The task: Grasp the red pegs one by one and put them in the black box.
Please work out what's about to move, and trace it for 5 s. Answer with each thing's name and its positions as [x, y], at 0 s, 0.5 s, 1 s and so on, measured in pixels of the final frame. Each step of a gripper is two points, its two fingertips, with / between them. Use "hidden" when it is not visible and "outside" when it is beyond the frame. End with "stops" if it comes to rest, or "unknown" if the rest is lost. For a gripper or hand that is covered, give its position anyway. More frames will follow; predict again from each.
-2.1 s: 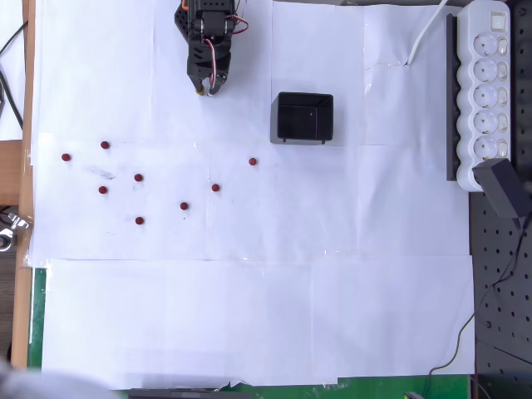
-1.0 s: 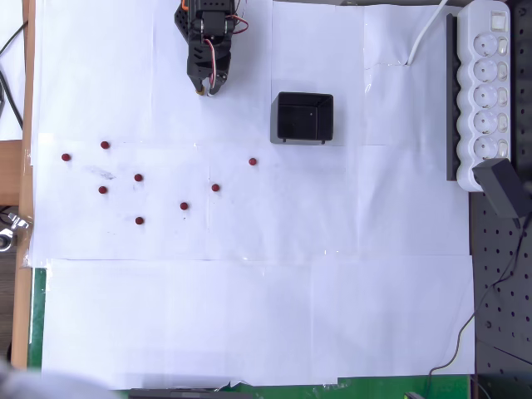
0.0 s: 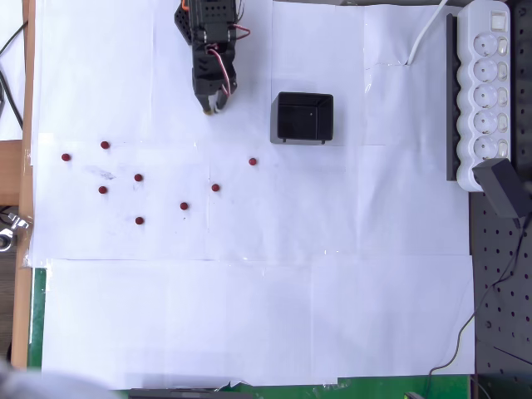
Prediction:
red peg: [253, 161] [253, 161] [253, 161] [253, 161] [253, 161] [253, 161] [254, 162] [254, 162] [255, 162] [275, 146] [294, 131]
black robot gripper: [209, 113]/[217, 111] [217, 128]/[231, 124] [227, 137]/[249, 130] [233, 141]/[257, 134] [237, 154]/[262, 146] [244, 163]/[268, 155] [246, 164]/[266, 157] [248, 165]/[264, 158] [250, 166]/[262, 160] [269, 149]/[281, 145] [287, 132]/[301, 130]

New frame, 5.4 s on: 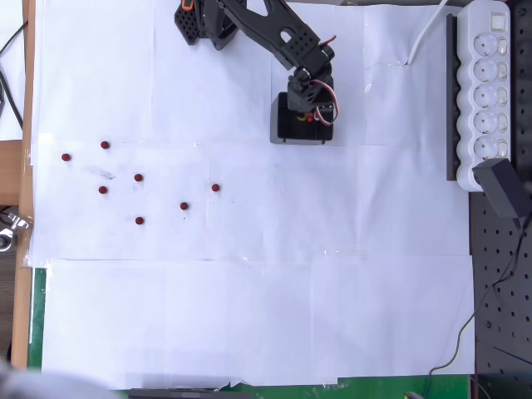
red peg: [310, 118] [307, 121] [304, 123] stops
red peg: [215, 188] [215, 188] [215, 188] [215, 188] [215, 188] [215, 188] [215, 188] [214, 189] [213, 187] [256, 157] [312, 115]
black robot gripper: [302, 119]/[317, 118] [275, 133]/[294, 131] [248, 148]/[272, 144] [225, 162]/[252, 157] [217, 173]/[242, 170] [212, 181]/[234, 179] [210, 185]/[229, 183] [208, 189]/[223, 188] [206, 190]/[219, 189] [250, 158]/[263, 156] [303, 116]/[319, 116]

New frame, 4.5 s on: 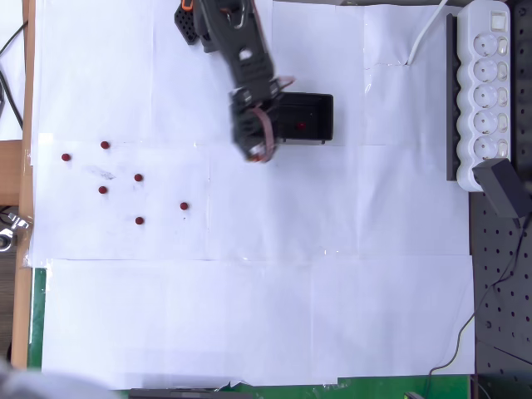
red peg: [256, 157] [312, 115] [308, 117] [304, 120] stops
black robot gripper: [250, 158]/[263, 156] [303, 116]/[319, 116] [277, 127]/[298, 128] [251, 138]/[277, 140] [215, 145]/[245, 149] [157, 125]/[182, 135] [117, 125]/[137, 141] [106, 137]/[124, 153] [101, 138]/[117, 154] [96, 140]/[111, 154] [100, 139]/[111, 149]

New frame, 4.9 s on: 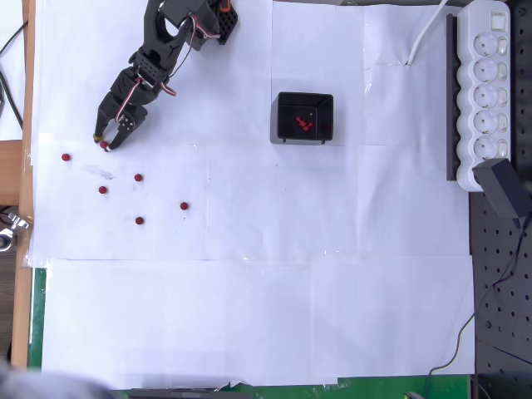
red peg: [104, 145] [122, 138] [157, 132] [266, 115] [297, 119] hidden [297, 118] stops
black robot gripper: [96, 140]/[107, 150] [116, 135]/[127, 143] [151, 131]/[163, 135] [258, 114]/[273, 117] [290, 116]/[310, 120] [280, 123]/[316, 131] [173, 135]/[205, 149] [142, 137]/[167, 150] [141, 148]/[163, 159] [140, 159]/[159, 169] [136, 167]/[154, 178]

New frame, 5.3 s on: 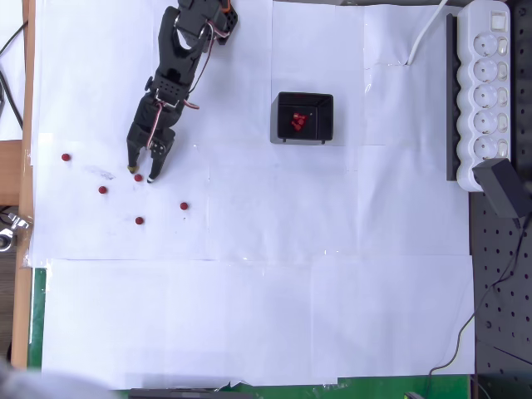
red peg: [138, 177] [138, 177] [137, 176] [155, 164] [218, 130] [291, 121] [296, 124] stops
black robot gripper: [132, 171]/[150, 182] [129, 172]/[145, 182] [129, 173]/[142, 181] [150, 162]/[161, 167] [212, 129]/[224, 132] [283, 118]/[299, 122] [279, 122]/[305, 128] [191, 133]/[227, 148] [100, 131]/[125, 152] [87, 137]/[107, 157] [73, 144]/[89, 161]

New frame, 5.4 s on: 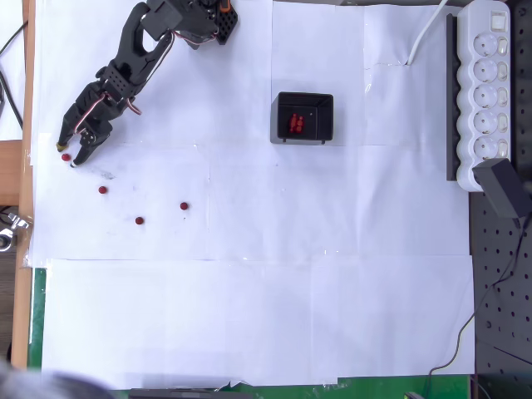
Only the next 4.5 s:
red peg: [293, 120] [293, 120] [293, 120] [293, 120] [293, 120] [288, 117] [284, 115] [284, 119] stops
red peg: [66, 157] [63, 155] [61, 152] [101, 141] hidden hidden hidden [292, 118] stops
black robot gripper: [61, 150]/[73, 165] [59, 149]/[69, 162] [56, 149]/[64, 159] [95, 138]/[106, 146] [242, 133]/[255, 135] [269, 126]/[290, 130] [279, 126]/[305, 132] [217, 156]/[245, 162] [179, 183]/[206, 189] [173, 192]/[197, 197]

